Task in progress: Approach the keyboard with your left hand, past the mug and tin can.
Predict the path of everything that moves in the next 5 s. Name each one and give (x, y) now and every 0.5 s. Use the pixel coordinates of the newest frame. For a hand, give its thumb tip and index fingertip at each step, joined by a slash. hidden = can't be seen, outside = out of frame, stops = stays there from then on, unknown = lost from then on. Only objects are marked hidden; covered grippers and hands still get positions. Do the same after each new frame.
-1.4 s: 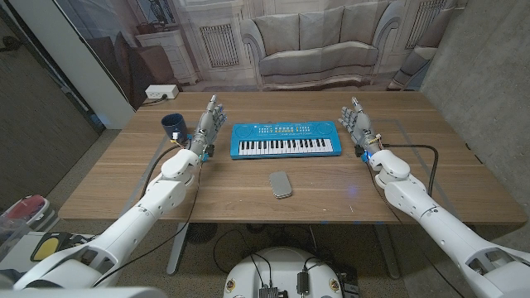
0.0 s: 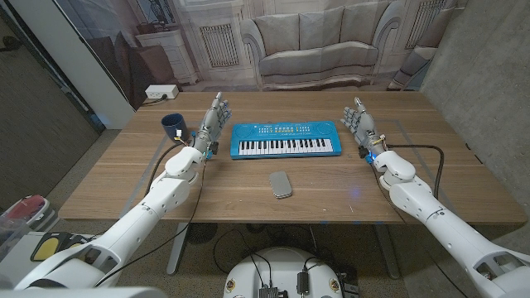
left hand: (219, 93)/(226, 101) (218, 89)/(226, 96) (217, 85)/(225, 91) (217, 82)/(225, 86) (217, 79)/(225, 81) (218, 76)/(225, 76) (218, 74)/(224, 71) (222, 73)/(226, 67) (228, 72)/(228, 63) (234, 74)/(233, 60) (245, 76)/(242, 61)

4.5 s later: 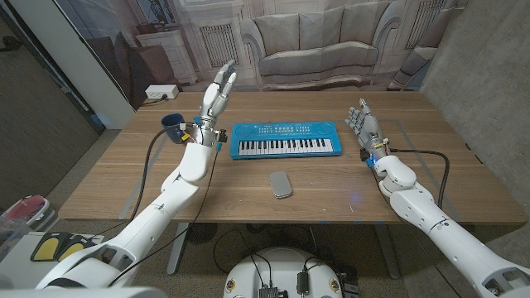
left hand: (234, 74)/(233, 60) (245, 76)/(242, 61) (255, 78)/(249, 62) (265, 81)/(257, 63) (272, 85)/(264, 66) (280, 91)/(271, 68) (286, 95)/(276, 72) (291, 100)/(282, 76) (296, 104)/(287, 80) (296, 108)/(287, 86) (297, 114)/(290, 92)

